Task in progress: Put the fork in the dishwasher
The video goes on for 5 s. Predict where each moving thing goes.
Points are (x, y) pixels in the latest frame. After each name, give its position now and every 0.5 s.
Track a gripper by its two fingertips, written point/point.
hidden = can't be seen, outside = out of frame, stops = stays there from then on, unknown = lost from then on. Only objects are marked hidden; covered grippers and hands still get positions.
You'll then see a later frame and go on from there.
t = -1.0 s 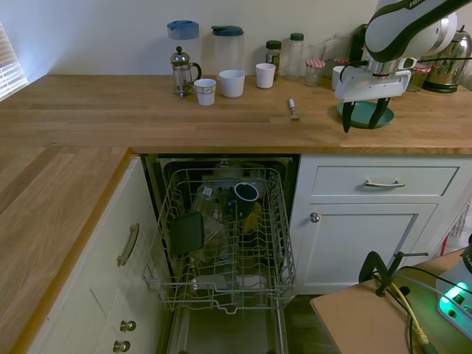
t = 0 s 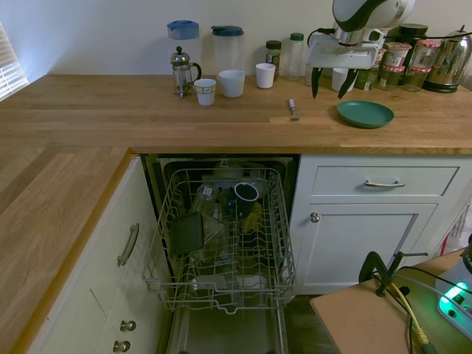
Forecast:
white-handled fork: (294, 110) (294, 110) (294, 110) (294, 110) (294, 110) (294, 110) (293, 110) (291, 110) (291, 109) (288, 105) (284, 101)
robot gripper: (314, 98)/(339, 99) (293, 93)/(318, 95) (282, 100)/(306, 103) (279, 106)/(303, 108) (279, 111)/(302, 113) (280, 112)/(301, 114) (283, 112)/(296, 113) (288, 112)/(293, 113) (289, 111)/(292, 112) (285, 108)/(289, 109) (282, 105)/(286, 106)

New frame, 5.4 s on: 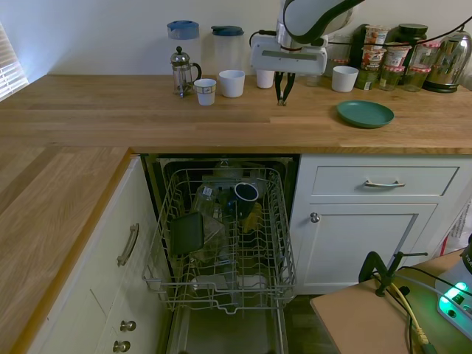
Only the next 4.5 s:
white-handled fork: (282, 98) (261, 121) (242, 181) (241, 211) (251, 224) (258, 231) (257, 232) (253, 237) (248, 249) (245, 257)
robot gripper: (280, 103)/(284, 103) (258, 128)/(263, 128) (239, 188)/(244, 188) (238, 215)/(243, 215) (248, 228)/(253, 228) (256, 234)/(261, 234) (255, 236)/(260, 236) (250, 232)/(261, 232) (244, 226)/(268, 226) (240, 221)/(273, 221)

